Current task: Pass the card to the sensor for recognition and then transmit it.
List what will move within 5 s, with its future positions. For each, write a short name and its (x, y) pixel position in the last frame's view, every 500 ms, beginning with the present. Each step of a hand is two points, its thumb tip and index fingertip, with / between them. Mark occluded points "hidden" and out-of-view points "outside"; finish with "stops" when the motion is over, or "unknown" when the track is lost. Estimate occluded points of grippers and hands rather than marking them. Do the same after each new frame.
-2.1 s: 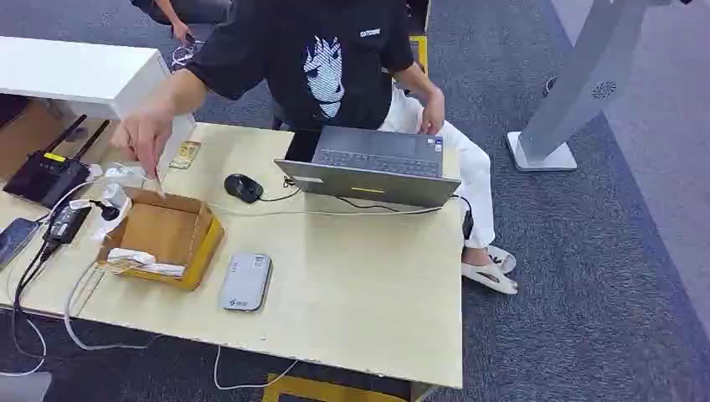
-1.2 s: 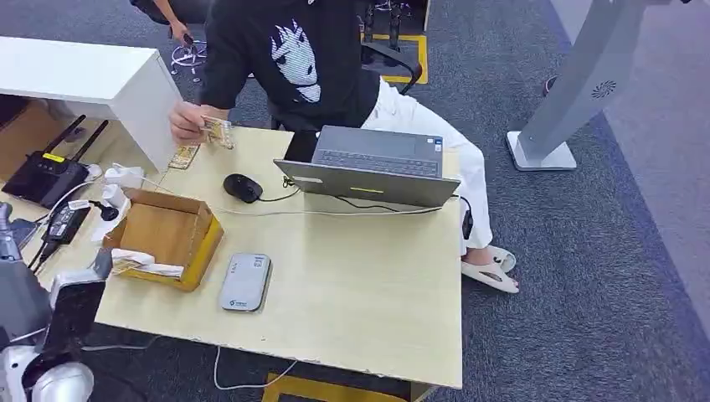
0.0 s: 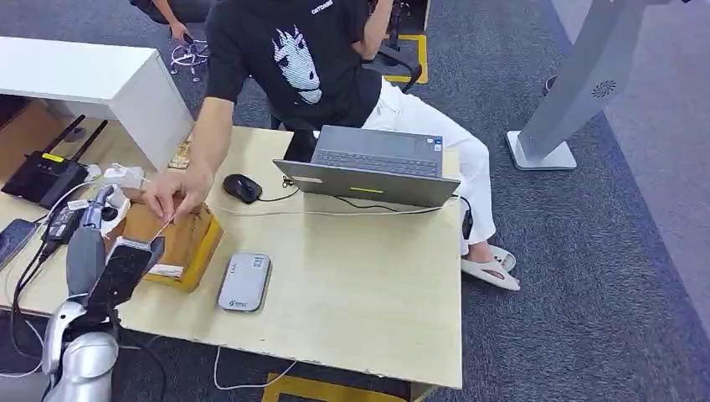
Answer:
gold patterned card: (162, 230) (150, 231) (180, 243) (211, 256) (227, 271) (227, 273) (185, 209) hidden (153, 178) hidden hidden
grey robot hand: (120, 231)/(109, 188) (150, 234)/(133, 220) (181, 248)/(170, 233) (213, 261)/(206, 246) (232, 278)/(230, 263) (233, 279)/(230, 264) (190, 215)/(186, 199) (148, 147)/(144, 129) (148, 139)/(127, 84) (163, 180)/(130, 105) (165, 231)/(132, 160)
human hand on the left: (176, 219)/(167, 221) (189, 191)/(180, 198) (202, 188)/(191, 194) (214, 185)/(203, 191) (218, 186)/(206, 192) (219, 188)/(207, 194) (181, 165)/(183, 184) (146, 135)/(153, 161) (132, 118)/(139, 139) (131, 112)/(139, 127) (140, 140)/(139, 154)
background person's hand: (189, 37)/(184, 44) (189, 36)/(183, 43) (183, 35)/(177, 42) (177, 35)/(170, 41) (175, 36)/(168, 42) (179, 36)/(173, 42) (183, 36)/(178, 43) (188, 34)/(182, 41) stops

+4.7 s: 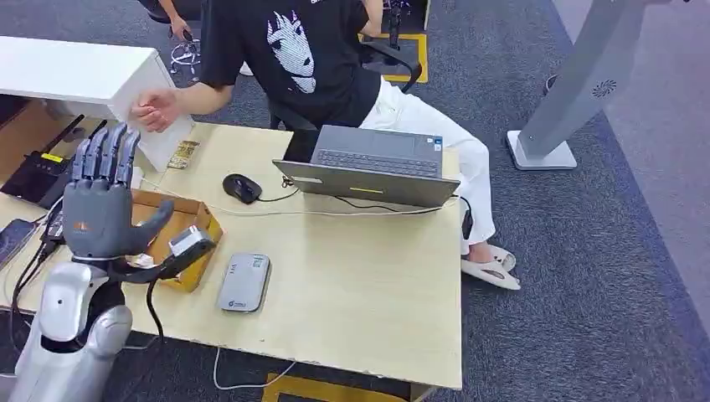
gold patterned card: hidden hidden hidden (125, 230) (150, 189) (212, 163) (217, 169) stops
gold patterned card: hidden hidden hidden (120, 264) (120, 264) (120, 264) (120, 264) hidden (160, 264) (162, 247) (163, 229)
grey robot hand: (169, 203)/(136, 132) (162, 250)/(129, 178) (155, 297)/(121, 224) (142, 324)/(113, 250) (119, 307)/(102, 235) (105, 281)/(100, 212) (117, 274)/(120, 208) (141, 274)/(147, 218) (159, 264)/(158, 245) (157, 247)/(156, 228) (155, 230)/(155, 210)
human hand on the left: (134, 111)/(142, 124) (144, 159)/(137, 174) (154, 208)/(133, 223) (143, 223)/(118, 235) (158, 183)/(144, 191) (218, 163)/(208, 172) (217, 175)/(208, 181) (213, 172)/(206, 178) (214, 169)/(207, 174) (206, 161)/(196, 166) (197, 153)/(185, 158)
human hand on the right: outside outside outside (501, 1)/(512, 5) (505, 0)/(515, 3) outside (449, 31)/(445, 46) (453, 61)/(453, 72) (448, 92)/(456, 90) (434, 95)/(442, 96) (420, 99)/(427, 102)

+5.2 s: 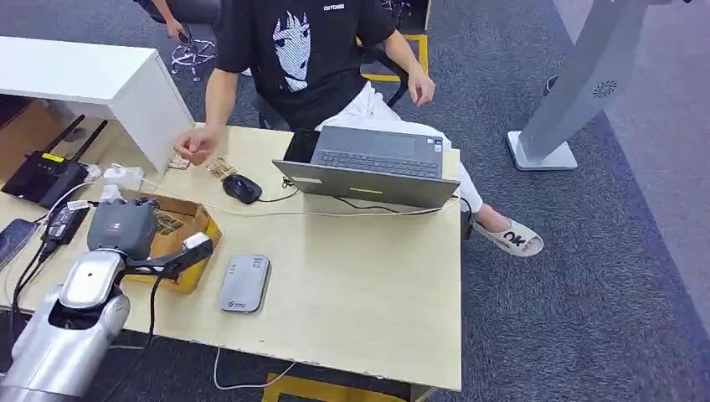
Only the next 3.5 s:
gold patterned card: (164, 222) (163, 172) (175, 140) (193, 169) (217, 172) (218, 172) (221, 170) (225, 169)
grey robot hand: (154, 223)/(154, 203) (153, 175)/(149, 153) (165, 159)/(148, 108) (172, 163)/(134, 91) (162, 208)/(99, 138) (113, 323)/(18, 270) (55, 339)/(0, 322) outside
human hand on the left: (194, 150)/(181, 154) (171, 155)/(167, 171) (169, 149)/(165, 164) (192, 168)/(181, 174) (230, 173)/(207, 179) (229, 174)/(208, 179) (230, 173)/(211, 175) (232, 172)/(213, 172)

